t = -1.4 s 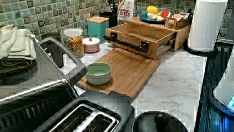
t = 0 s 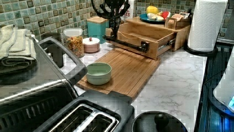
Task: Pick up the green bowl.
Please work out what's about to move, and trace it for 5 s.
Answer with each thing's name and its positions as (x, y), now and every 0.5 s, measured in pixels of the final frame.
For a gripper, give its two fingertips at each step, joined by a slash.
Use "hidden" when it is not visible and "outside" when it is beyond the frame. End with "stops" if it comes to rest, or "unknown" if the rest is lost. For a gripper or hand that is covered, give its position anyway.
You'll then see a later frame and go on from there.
green bowl: (99, 73) (99, 73) (99, 73) (99, 73) (99, 73) (99, 73) (99, 74) (100, 74) (104, 73) (110, 67) (112, 45)
black robot gripper: (112, 39)/(116, 38) (103, 47)/(116, 46) (95, 55)/(116, 54) (94, 65)/(116, 64) (99, 69)/(121, 68) (101, 71)/(122, 70) (104, 75)/(120, 76) (108, 79)/(118, 80) (116, 77)/(118, 78) (122, 69)/(125, 70) (125, 47)/(128, 48)

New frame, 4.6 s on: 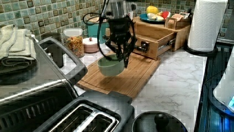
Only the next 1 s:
green bowl: (111, 65) (113, 40) (120, 22)
black robot gripper: (123, 67)/(126, 68) (125, 42)/(128, 43) (133, 22)/(135, 23)

